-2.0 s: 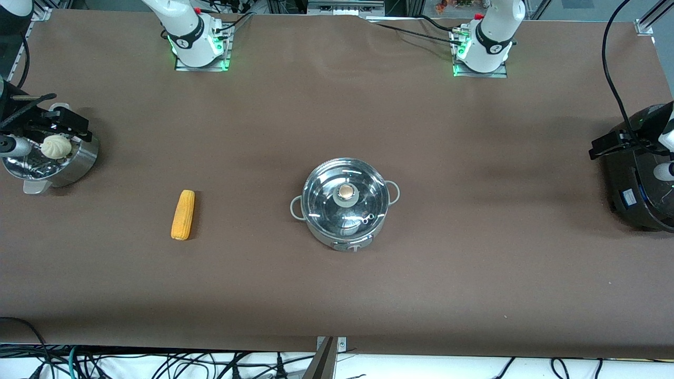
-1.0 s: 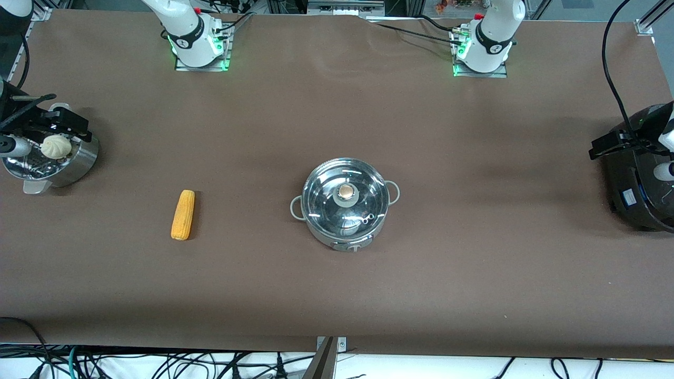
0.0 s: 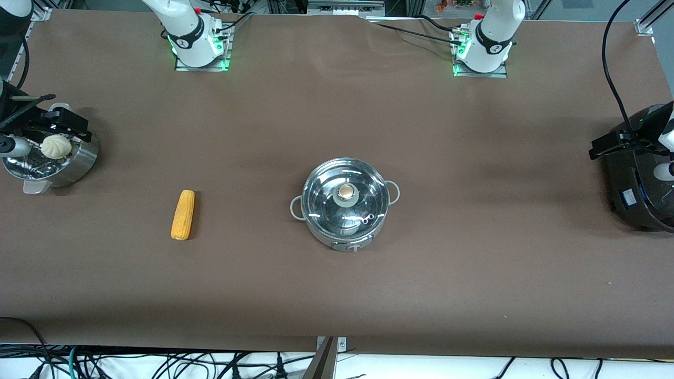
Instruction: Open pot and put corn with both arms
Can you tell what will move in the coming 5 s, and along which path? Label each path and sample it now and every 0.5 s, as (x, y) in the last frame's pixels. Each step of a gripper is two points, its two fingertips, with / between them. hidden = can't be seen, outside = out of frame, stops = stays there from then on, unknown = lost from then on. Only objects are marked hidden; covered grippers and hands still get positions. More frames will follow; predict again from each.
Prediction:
robot's right gripper: (44, 139)/(88, 138) (44, 139)/(87, 139) (48, 143)/(90, 143) (72, 164)/(111, 163) (116, 194)/(150, 192) (146, 213)/(176, 210) (164, 216)/(191, 214) stops

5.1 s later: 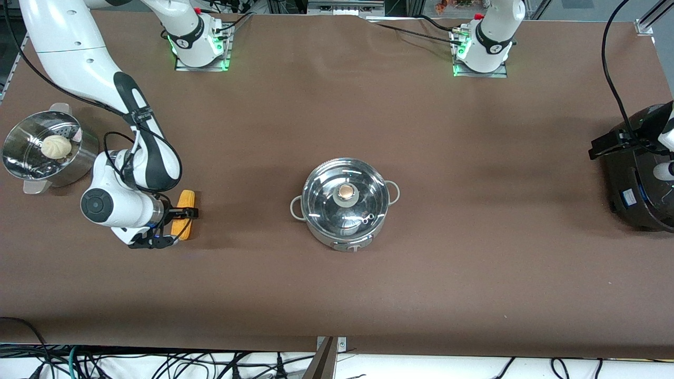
robot's left gripper: (593, 155)/(636, 151) (593, 155)/(636, 151) (593, 155)/(636, 151) (593, 155)/(636, 151) (583, 155)/(624, 152) (566, 157)/(605, 157) (451, 153)/(489, 152) (356, 165)/(389, 159) (331, 177)/(362, 170) (331, 190)/(362, 182) (333, 194)/(359, 187)

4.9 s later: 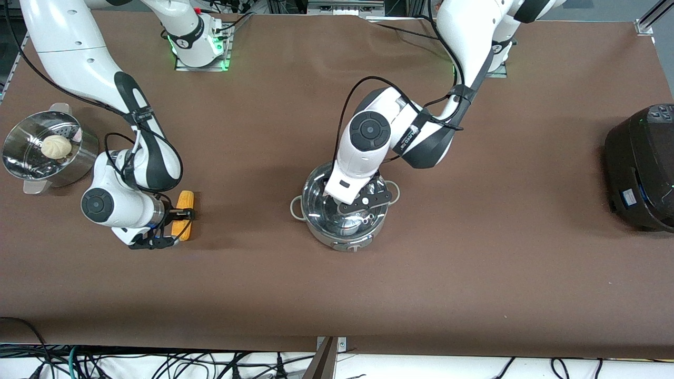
yellow corn cob: (183, 216) (179, 219) (170, 219) (159, 217) (180, 210) (253, 198) (318, 198) (338, 197) (348, 200) (348, 208) (348, 208)
glass pot lid with knob: (345, 197) (346, 197) (348, 197) (356, 198) (403, 205) (489, 195) (523, 202) (511, 212) (499, 219) stops
robot's left gripper: (331, 193)/(360, 186) (336, 192)/(352, 188) (336, 192)/(352, 188) (345, 188)/(362, 184) (395, 199)/(413, 195) (485, 188)/(504, 188) (526, 193)/(543, 194) (503, 211)/(518, 213) (495, 213)/(519, 214) (513, 212)/(544, 213) (557, 166)/(596, 168)
robot's right gripper: (175, 218)/(191, 216) (172, 222)/(188, 221) (162, 224)/(178, 222) (147, 220)/(165, 219) (168, 212)/(187, 211) (240, 200)/(259, 201) (313, 198)/(328, 198) (340, 198)/(354, 198) (335, 199)/(358, 199) (328, 200)/(358, 200) (258, 200)/(293, 198)

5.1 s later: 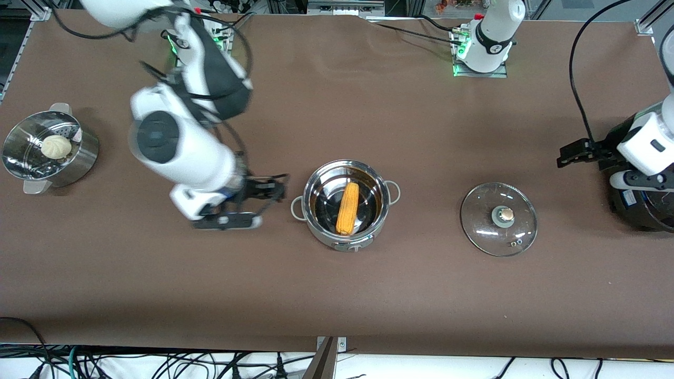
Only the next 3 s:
robot's left gripper: (561, 163)/(600, 166) (577, 149)/(620, 151) (580, 146)/(624, 148) (572, 146)/(614, 143) (581, 145)/(624, 141) (587, 144)/(632, 139) (587, 144)/(633, 139)
robot's right gripper: (242, 200)/(278, 198) (130, 186)/(167, 187) (87, 161)/(126, 167) (66, 144)/(109, 152) (67, 115)/(109, 127) (71, 113)/(112, 119) (64, 126)/(105, 131)

